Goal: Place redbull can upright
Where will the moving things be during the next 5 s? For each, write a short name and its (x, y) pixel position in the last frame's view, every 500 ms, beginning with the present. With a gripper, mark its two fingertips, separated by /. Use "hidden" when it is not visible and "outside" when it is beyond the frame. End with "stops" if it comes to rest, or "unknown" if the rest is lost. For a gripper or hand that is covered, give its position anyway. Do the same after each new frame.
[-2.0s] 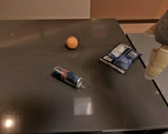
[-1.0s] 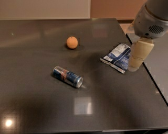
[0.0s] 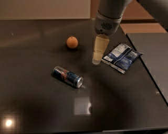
blue and silver Red Bull can: (68, 77) (68, 77) (68, 77) (68, 77) (68, 77) (68, 77) (68, 77) (69, 76) (71, 74) (72, 72) (74, 65)
robot gripper with beige fingers: (96, 63)/(98, 29) (81, 66)/(88, 33) (71, 71)/(82, 39) (62, 75)/(78, 44) (55, 79)/(76, 49) (51, 81)/(72, 51) (50, 82)/(71, 53) (57, 77)/(69, 61) (61, 75)/(67, 66) (61, 72)/(67, 64) (60, 63)/(66, 55)

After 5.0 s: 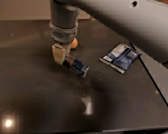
blue and silver Red Bull can: (74, 65) (73, 56) (69, 50) (65, 48) (64, 49) (67, 53) (69, 57) (70, 58) (70, 59) stops
robot gripper with beige fingers: (60, 63)/(66, 55) (59, 52)/(63, 44) (59, 45)/(61, 36) (58, 45)/(58, 32) (60, 47)/(59, 33) (65, 52)/(63, 38) (67, 54)/(66, 41) (68, 54)/(68, 42) (69, 55)/(68, 43) (69, 57)/(69, 44) (68, 58)/(69, 42)

